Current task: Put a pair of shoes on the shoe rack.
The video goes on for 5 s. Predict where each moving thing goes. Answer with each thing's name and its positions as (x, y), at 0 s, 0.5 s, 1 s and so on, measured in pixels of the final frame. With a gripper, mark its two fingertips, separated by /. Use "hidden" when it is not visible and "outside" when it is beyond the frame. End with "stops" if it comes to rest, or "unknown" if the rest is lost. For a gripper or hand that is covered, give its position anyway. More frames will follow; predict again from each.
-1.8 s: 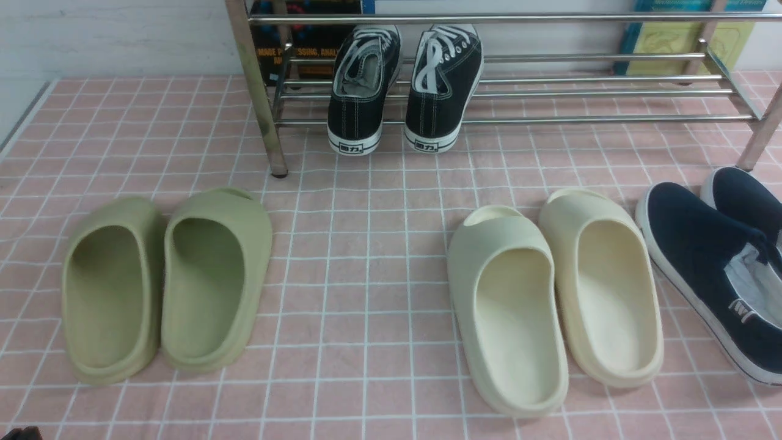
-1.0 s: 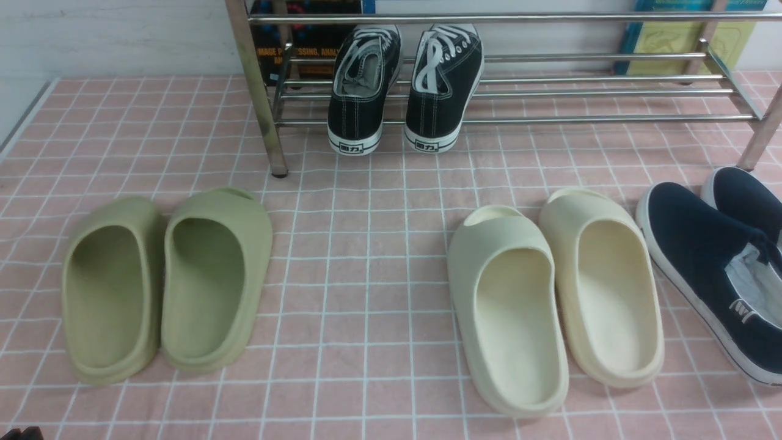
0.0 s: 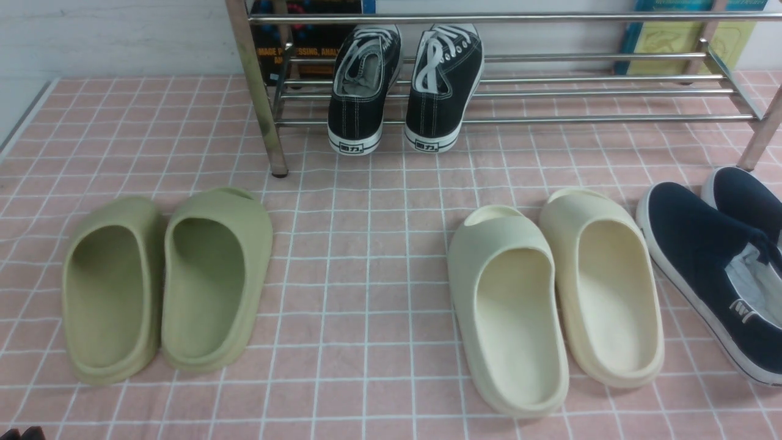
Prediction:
navy canvas shoe: (722, 279) (722, 279) (722, 279) (722, 279) (722, 279) (740, 229) (716, 172) (658, 104) (608, 75) (606, 79) (603, 83)
robot's right gripper: outside outside outside outside (734, 335)/(767, 323) (765, 280)/(770, 279) (719, 198)/(723, 196) (651, 124)/(655, 123) (606, 101)/(609, 100) (607, 73)/(644, 64) outside

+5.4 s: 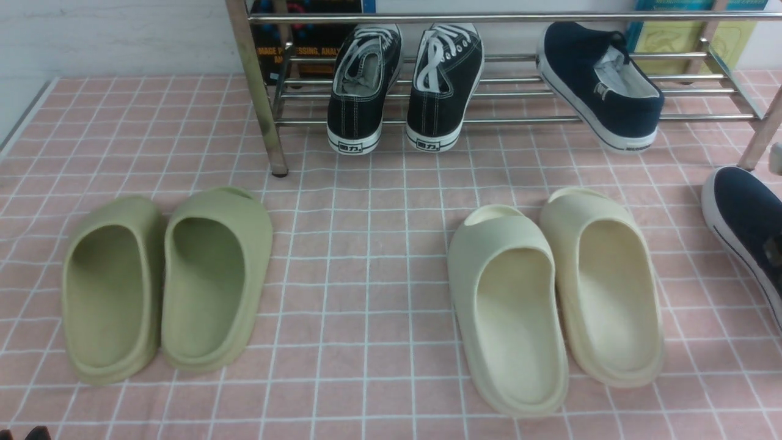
navy canvas shoe: (760, 242) (752, 197) (742, 142) (722, 121) (682, 92) (673, 78) (668, 86) stops
robot's right gripper: outside outside (763, 198)/(767, 198) (719, 159)/(722, 159) (670, 128)/(673, 127) (665, 110)/(668, 109) (668, 90)/(706, 79) (739, 95)/(742, 94) outside outside outside

